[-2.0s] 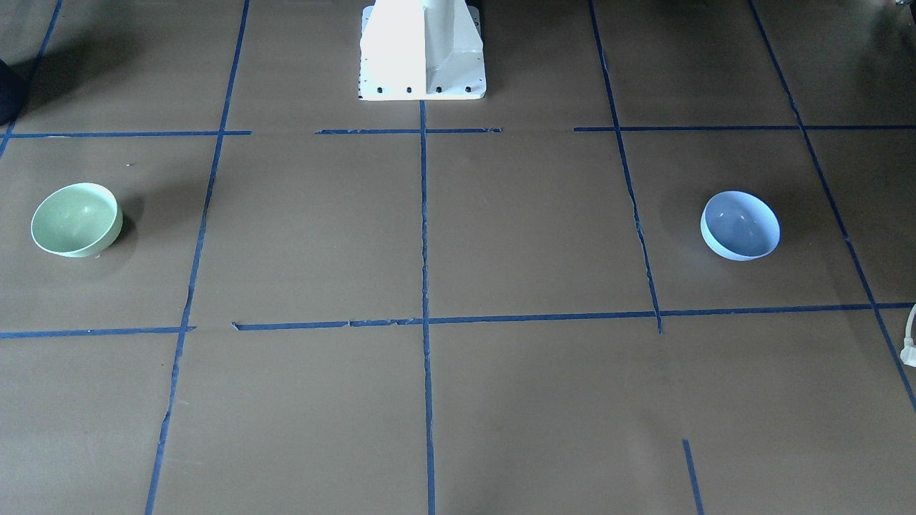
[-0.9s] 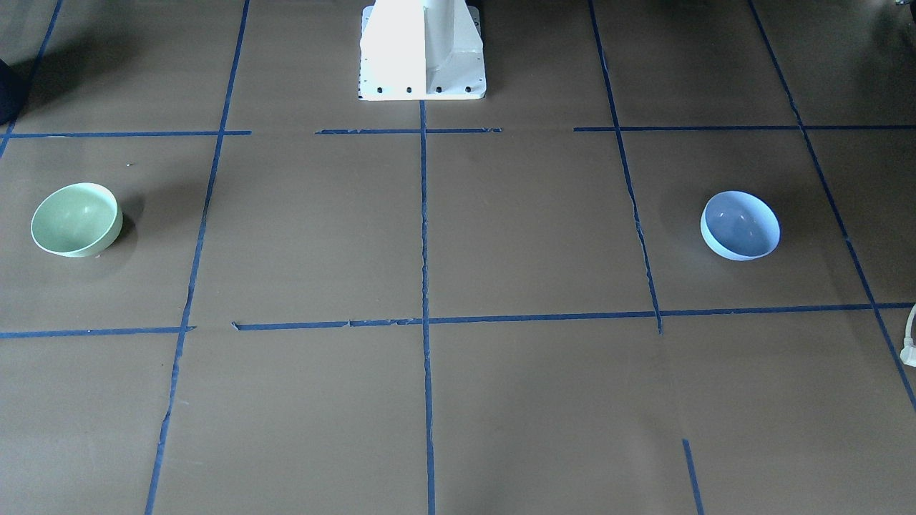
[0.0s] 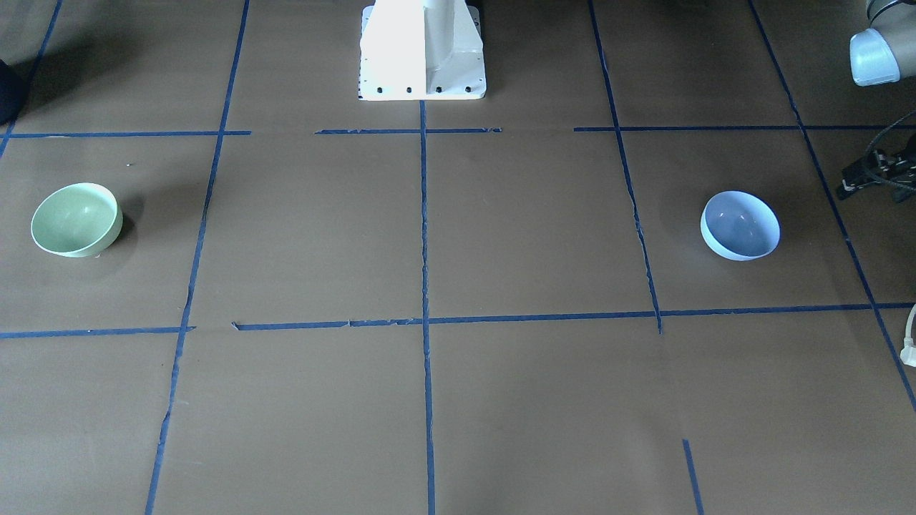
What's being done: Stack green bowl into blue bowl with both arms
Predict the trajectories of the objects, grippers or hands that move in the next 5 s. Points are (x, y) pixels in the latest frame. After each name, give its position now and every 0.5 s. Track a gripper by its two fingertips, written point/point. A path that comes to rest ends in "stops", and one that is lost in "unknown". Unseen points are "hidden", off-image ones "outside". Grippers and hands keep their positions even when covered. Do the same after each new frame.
blue bowl: (740, 226) (740, 226) (740, 226) (740, 226) (694, 227) (643, 227) (573, 225) (466, 218) (422, 218) stops
robot's left gripper: (889, 197)/(838, 194) (829, 209)/(783, 208) (813, 218)/(768, 215) (799, 229)/(762, 227) (778, 233)/(759, 232) (730, 241)/(728, 241) (586, 222)/(584, 222) (475, 214)/(473, 214) (457, 219)/(454, 219) (472, 219)/(439, 216) (499, 205)/(450, 202)

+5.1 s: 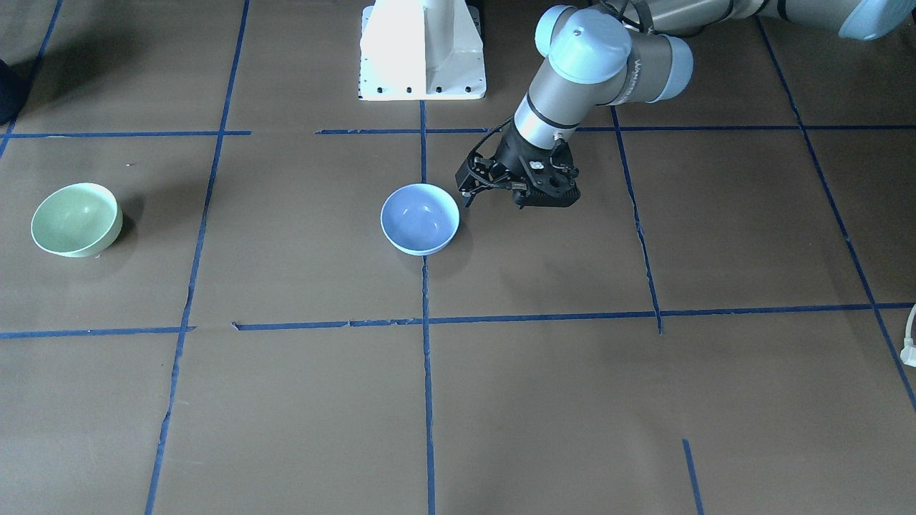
green bowl: (77, 220) (77, 220) (77, 220) (114, 217) (166, 212) (259, 208) (351, 205) (425, 202) (423, 206) (420, 210) (410, 214)
robot's left gripper: (512, 206)/(462, 204) (599, 207)/(549, 200) (662, 201)/(611, 193) (709, 196)/(657, 186) (743, 184)/(691, 172) (809, 179)/(754, 166) (827, 177)/(771, 164) stops
robot's right gripper: outside (43, 210)/outside (64, 215)/(20, 220) (81, 224)/(66, 226) (145, 219)/(143, 220) (301, 202)/(299, 203) (391, 197)/(388, 197) (395, 205)/(393, 204) (395, 208)/(392, 208) (391, 211)/(389, 211) (397, 209)/(367, 207)

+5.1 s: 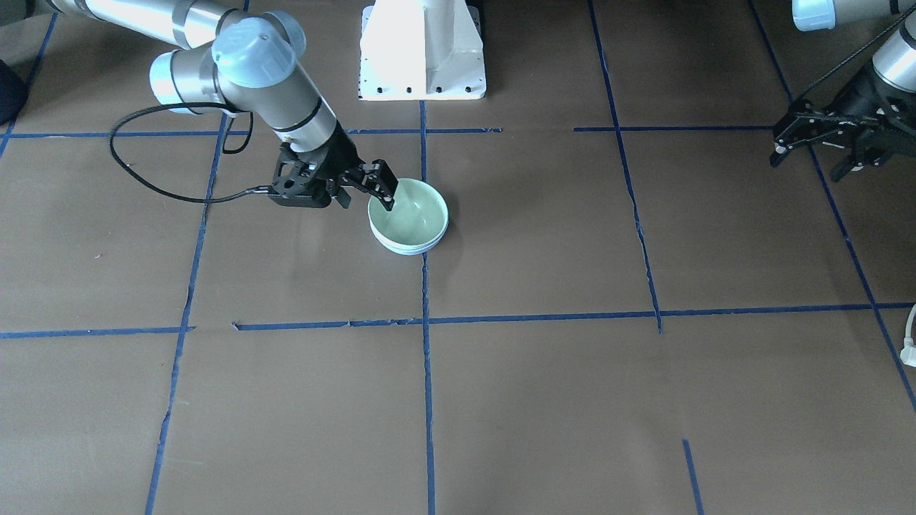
robot's left gripper: (828, 177)/(772, 163) (834, 175)/(778, 162) (906, 176)/(845, 161) outside/(915, 153) outside outside/(911, 153) outside/(912, 154) outside stops
robot's right gripper: (389, 207)/(354, 205) (304, 201)/(261, 196) (118, 199)/(67, 199) outside outside outside outside outside stops

